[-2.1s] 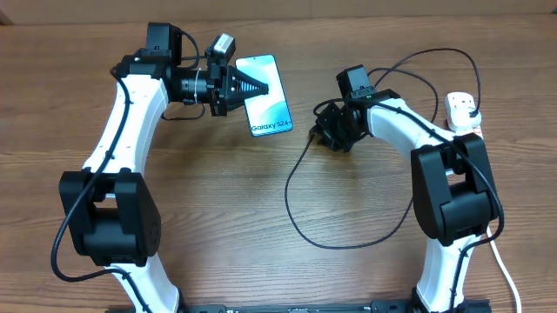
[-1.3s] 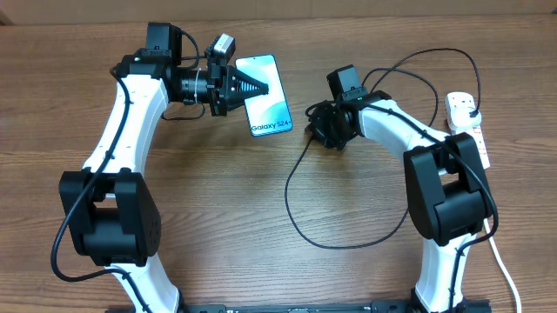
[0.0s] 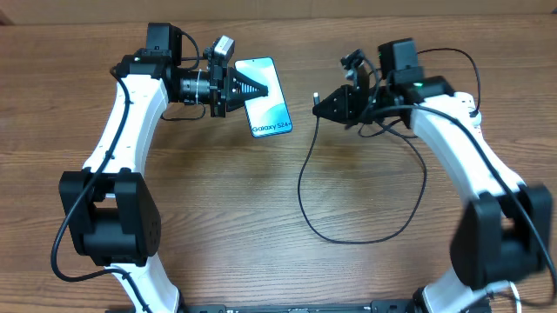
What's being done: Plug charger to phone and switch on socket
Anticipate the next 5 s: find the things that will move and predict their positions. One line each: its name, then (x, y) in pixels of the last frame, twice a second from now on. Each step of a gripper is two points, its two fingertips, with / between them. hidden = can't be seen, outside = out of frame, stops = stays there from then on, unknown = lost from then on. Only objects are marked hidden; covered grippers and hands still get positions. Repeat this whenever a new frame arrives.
black charging cable: (389, 136) (393, 136) (386, 141) (382, 143) stops
robot's right gripper: (317, 111)/(317, 111) (333, 119)/(333, 119) (298, 154)/(298, 154) (280, 162)/(280, 162) (281, 155)/(281, 155) stops

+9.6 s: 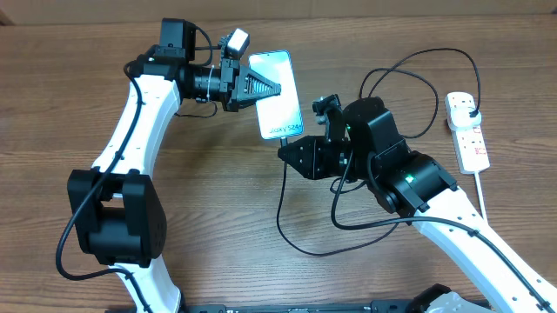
Galaxy smartphone: (276, 95) (270, 111) (263, 126) (258, 141) (256, 148) (256, 152) stops
black charging cable: (381, 143) (380, 146) (379, 149) (378, 152) stops
robot's left gripper: (280, 89)/(280, 89) (278, 96)/(278, 96) (263, 124)/(264, 124) (260, 139)/(260, 139) (259, 148)/(260, 148) (257, 149)/(259, 148) (248, 153)/(257, 148) (243, 153)/(257, 145) (234, 152)/(251, 144) (206, 141)/(227, 134) (168, 101)/(213, 93)
robot's right gripper: (283, 152)/(288, 151) (283, 155)/(301, 153) (293, 158)/(315, 157) (301, 164)/(325, 164) (301, 164)/(326, 164) (301, 164)/(326, 164) (301, 165)/(326, 165) (301, 165)/(326, 165) (301, 165)/(326, 164) (303, 169)/(328, 168) (317, 171)/(332, 172)

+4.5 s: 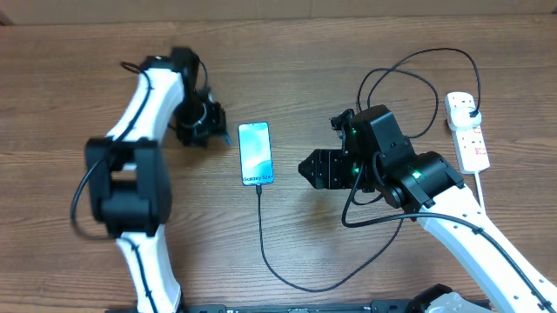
robot's left gripper: (206, 141)/(227, 134) (168, 101)/(213, 93) (165, 106)/(214, 97) stops
robot's right gripper: (303, 169)/(328, 168) (317, 171)/(332, 172) (417, 136)/(418, 136) (523, 111)/(523, 111) (514, 115)/(514, 115) (495, 127)/(495, 127) (489, 128)/(489, 128) (482, 125)/(482, 125) (478, 128)/(478, 128) (477, 129)/(477, 129) (473, 130)/(473, 130)

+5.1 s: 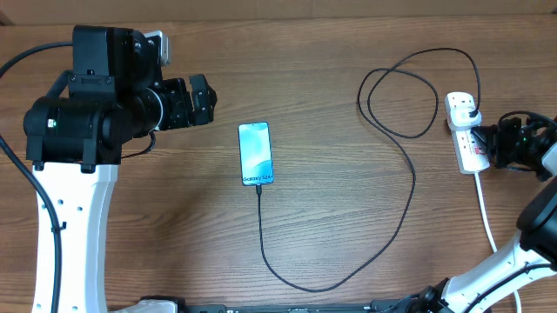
robot's right gripper: (472, 131)/(472, 131) (471, 133)/(471, 133) (507, 118)/(507, 118) (471, 100)/(471, 100) (407, 115)/(407, 115) (435, 123)/(435, 123) (417, 161)/(430, 161) (392, 163)/(442, 163) (392, 164)/(442, 164) (397, 154)/(446, 153) (391, 173)/(435, 169)

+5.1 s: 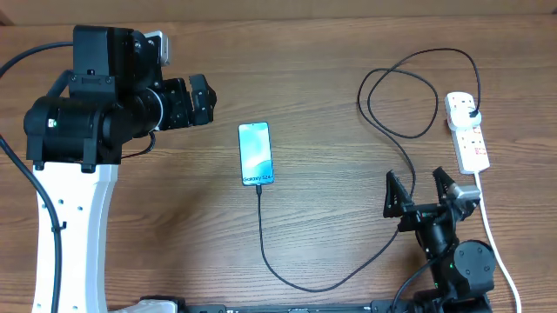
robot's left gripper: (165, 107)/(213, 97) (165, 107)/(213, 97) (165, 107)/(213, 97) (164, 107)/(213, 97) (165, 108)/(213, 98) (156, 109)/(207, 104) (159, 144)/(206, 145) (162, 171)/(209, 177) (157, 178)/(204, 182) (144, 183)/(192, 184) (138, 185)/(186, 183)

